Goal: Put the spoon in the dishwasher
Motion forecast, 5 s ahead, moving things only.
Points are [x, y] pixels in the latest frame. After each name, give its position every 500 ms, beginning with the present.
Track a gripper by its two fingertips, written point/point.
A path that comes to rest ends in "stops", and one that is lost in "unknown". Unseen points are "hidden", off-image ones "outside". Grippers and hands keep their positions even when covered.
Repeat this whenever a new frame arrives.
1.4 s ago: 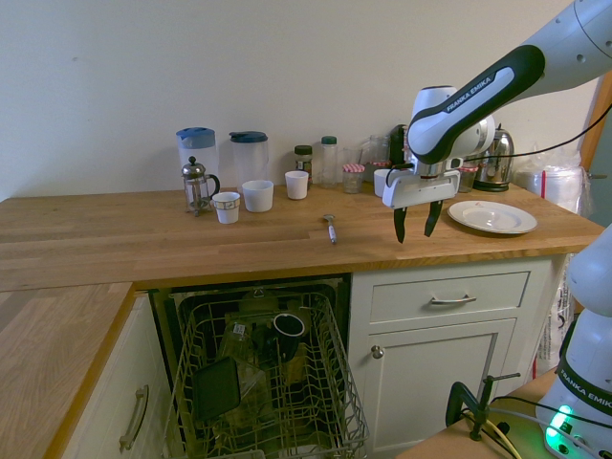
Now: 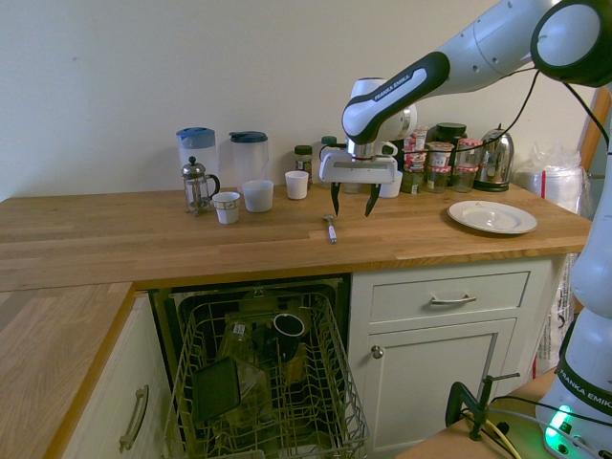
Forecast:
metal spoon with white handle: [331, 229] [331, 229] [331, 229] [331, 229] [331, 229] [333, 228] [334, 216] [332, 214] [325, 237] [318, 263] [312, 314]
robot gripper: [337, 215]/[366, 216] [324, 218]/[352, 218] [318, 223]/[346, 224] [322, 225]/[343, 226] [326, 227]/[340, 228] [330, 226]/[337, 226] [332, 214]/[336, 214] [329, 212]/[333, 212] [324, 236]/[328, 236] [315, 260]/[319, 260] [309, 308]/[313, 308]

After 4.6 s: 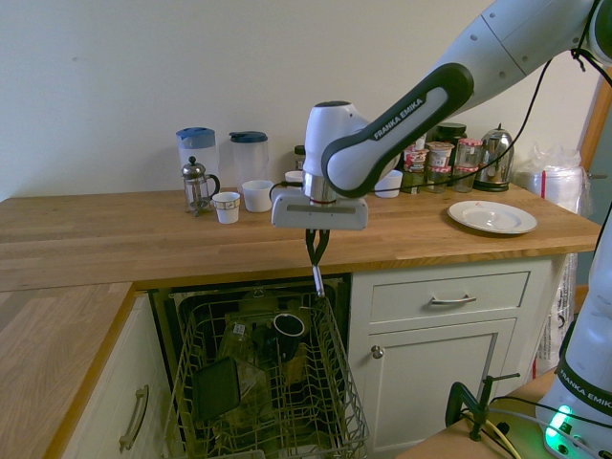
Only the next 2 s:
metal spoon with white handle: [317, 269] [311, 325] [306, 377] [307, 404] [298, 415]
robot gripper: [313, 265]/[318, 265] [308, 318]/[312, 318] [303, 368]/[307, 368] [303, 393]/[307, 393] [299, 399]/[313, 396]

